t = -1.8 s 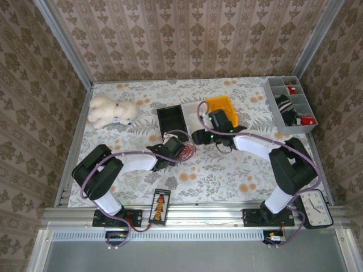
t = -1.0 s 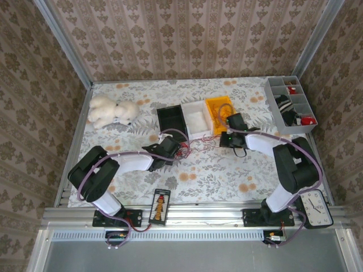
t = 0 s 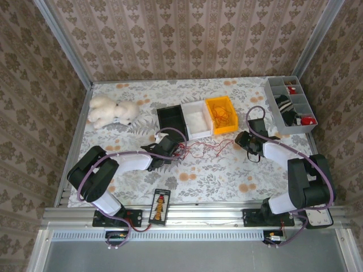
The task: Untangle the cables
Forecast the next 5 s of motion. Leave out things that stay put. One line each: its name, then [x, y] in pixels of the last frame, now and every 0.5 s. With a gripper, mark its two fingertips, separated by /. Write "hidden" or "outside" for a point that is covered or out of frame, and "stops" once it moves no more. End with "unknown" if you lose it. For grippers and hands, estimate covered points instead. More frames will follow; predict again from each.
black bin: [172, 123] [172, 123] [172, 123] [172, 123] [173, 124] [178, 125] [181, 126] [183, 128] [183, 128] [183, 128] [184, 118]
white bin: [197, 120] [197, 120] [197, 120] [197, 120] [197, 120] [201, 119] [204, 119] [205, 118] [205, 118] [205, 118] [208, 112]
yellow bin with orange cables: [222, 114] [222, 114] [222, 114] [222, 114] [222, 114] [225, 112] [227, 110] [227, 109] [227, 109] [227, 109] [230, 105]
red cable: [205, 147] [203, 146] [201, 145] [204, 145] [216, 145] [229, 145] [228, 146] [220, 148] [207, 151] [203, 154] [197, 152]
red cable: [197, 150] [196, 150] [194, 150] [193, 150] [193, 151] [195, 152] [198, 154] [198, 158] [195, 165] [192, 171] [191, 174]
red cable: [182, 149] [182, 149] [182, 150] [182, 150] [185, 150] [189, 150] [191, 151] [192, 152] [192, 154] [192, 154] [190, 150]
black cable: [179, 151] [179, 152] [179, 152] [179, 152] [181, 152] [187, 152] [186, 153] [184, 154] [183, 155] [184, 155] [184, 151]
robot's left gripper: [161, 153]/[161, 153] [162, 153]/[162, 153] [162, 153]/[162, 153] [162, 153]/[162, 153] [162, 153]/[162, 153] [161, 153]/[161, 153] [154, 153]/[154, 153] [161, 153]/[161, 153] [168, 156]/[178, 160] [177, 153]/[180, 154] [175, 144]/[176, 144]
robot's right gripper: [239, 140]/[246, 145] [224, 140]/[231, 142] [218, 139]/[226, 142] [226, 140]/[226, 140] [259, 139]/[259, 139] [273, 145]/[273, 145] [278, 149]/[278, 149] [253, 138]/[253, 138] [218, 142]/[223, 143] [205, 149]/[215, 148] [200, 153]/[209, 150]

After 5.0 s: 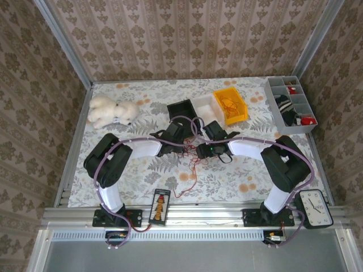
red cable: [197, 152] [199, 150] [202, 144] [205, 137] [208, 131] [221, 124] [234, 115] [224, 106] [208, 104] [204, 109] [204, 110]
red cable: [191, 174] [191, 174] [200, 168] [209, 161] [218, 155] stops
red cable: [190, 150] [190, 145] [190, 144] [190, 142] [190, 141] [188, 141] [187, 143] stops
red and orange cable tangle: [184, 151] [183, 147] [183, 146] [182, 145] [182, 144] [178, 145] [177, 147] stops
robot's left gripper: [175, 143]/[175, 144] [170, 140]/[170, 140] [168, 140]/[169, 140] [168, 140]/[168, 140] [166, 140]/[167, 140] [154, 142]/[154, 142] stops
robot's right gripper: [200, 153]/[209, 150] [207, 147]/[218, 144] [186, 166]/[193, 159] [190, 163]/[190, 163] [223, 120]/[223, 120] [252, 114]/[252, 114] [255, 118]/[255, 118] [223, 96]/[223, 96] [206, 96]/[206, 96] [201, 99]/[210, 101] [214, 126]/[225, 127]

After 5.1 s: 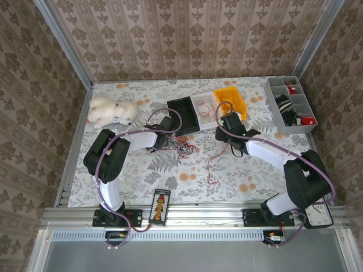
red cable: [204, 110] [204, 110] [204, 110] [204, 110] [204, 110] [204, 110] [206, 115] [207, 116] stops
red cable: [218, 155] [218, 155] [225, 156] [231, 152] [220, 122] [208, 92] [206, 101] [208, 109] [209, 112] [210, 115] [211, 117]
robot's right gripper: [220, 132]/[231, 133] [225, 144]/[233, 145] [226, 144]/[229, 144] [236, 139]/[236, 139] [227, 111]/[227, 111] [215, 74]/[215, 74] [210, 80]/[210, 80] [212, 102]/[212, 102] [215, 110]/[215, 110] [215, 106]/[215, 106] [216, 103]/[218, 104]

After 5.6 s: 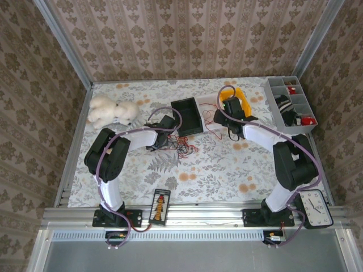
red cable: [212, 119] [212, 119] [212, 119] [211, 119] [211, 117] [212, 113] stops
robot's right gripper: [219, 116]/[229, 118] [210, 133]/[222, 133] [208, 137]/[219, 136] [209, 136]/[217, 135] [209, 135]/[209, 135] [206, 116]/[206, 116] [207, 108]/[207, 108] [210, 108]/[211, 109] [205, 113]/[206, 113] [205, 111]/[213, 113] [207, 106]/[216, 108]

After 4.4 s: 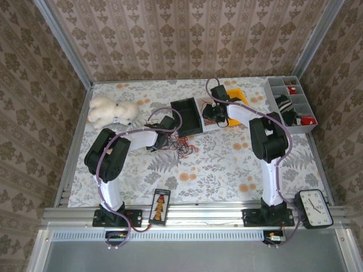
black bin: [187, 117] [187, 117] [187, 117] [187, 117] [191, 116] [207, 114] [205, 111] [205, 111] [205, 111] [208, 113] [211, 116]
white bin: [210, 112] [210, 112] [210, 112] [210, 112] [214, 111] [228, 105] stops
yellow bin with orange cables: [234, 107] [234, 107] [234, 107] [234, 107] [237, 104] [248, 96] [249, 96] [249, 96] [249, 96] [249, 95] [249, 93]
red cable: [211, 117] [211, 117] [211, 117] [211, 117] [214, 115] [227, 108] [227, 108] [227, 108] [227, 108] [228, 108] [231, 108]
red cable: [210, 112] [210, 112] [210, 112] [210, 112] [214, 111] [226, 105] [226, 104] [226, 104] [226, 104] [227, 104] [229, 104]
red cable: [187, 144] [187, 144] [186, 144] [186, 143] [192, 136] [212, 128] [202, 129] [201, 133] [205, 134] [211, 133] [215, 132]
black cable: [181, 146] [181, 146] [181, 146] [181, 146] [182, 144] [184, 136] [179, 136] [169, 136] [164, 137] [169, 138] [176, 138]
red and orange cable tangle: [176, 148] [176, 148] [176, 148] [176, 148] [177, 147] [178, 140] [174, 140] [162, 139] [154, 140] [158, 140] [169, 141]
robot's left gripper: [153, 142]/[154, 142] [153, 142]/[154, 142] [153, 142]/[154, 142] [153, 142]/[154, 142] [152, 142]/[153, 142] [150, 144]/[150, 143] [150, 143]/[150, 143] [141, 139]/[142, 138] [115, 139]/[116, 139] [129, 141]/[130, 140] [139, 145]/[140, 144]
robot's right gripper: [205, 116]/[211, 117] [207, 102]/[216, 105] [192, 136]/[202, 133] [191, 148]/[199, 145] [205, 142]/[205, 142] [230, 141]/[230, 141] [208, 142]/[208, 142] [215, 143]/[215, 143] [222, 142]/[222, 142] [230, 143]/[230, 143] [240, 139]/[240, 139]

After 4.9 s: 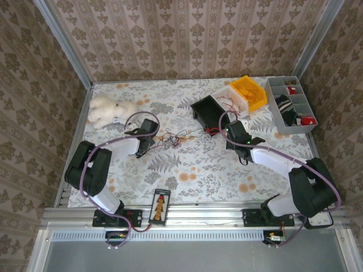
red cable: [215, 131] [217, 133] [214, 133] [214, 133] [213, 132] [211, 132] [216, 131] [222, 129] [220, 124] [220, 107] [227, 86]
black cable: [175, 138] [179, 139] [183, 137] [185, 138] [185, 138] [187, 137] [176, 140] stops
red and orange cable tangle: [168, 141] [172, 142] [175, 142] [174, 143] [175, 142] [177, 141] [167, 146] stops
robot's left gripper: [140, 144]/[140, 144] [145, 142]/[149, 140] [174, 128]/[186, 132] [189, 135]/[194, 138] [197, 130]/[197, 130] [192, 128]/[192, 128] [177, 133]/[177, 133] stops
robot's right gripper: [237, 139]/[237, 139] [238, 142]/[238, 142] [232, 146]/[232, 146] [230, 145]/[230, 145] [230, 145]/[230, 145] [228, 145]/[228, 145] [232, 143]/[232, 143] [242, 143]/[242, 143] [229, 144]/[229, 144] [231, 115]/[231, 115] [241, 105]/[241, 105]

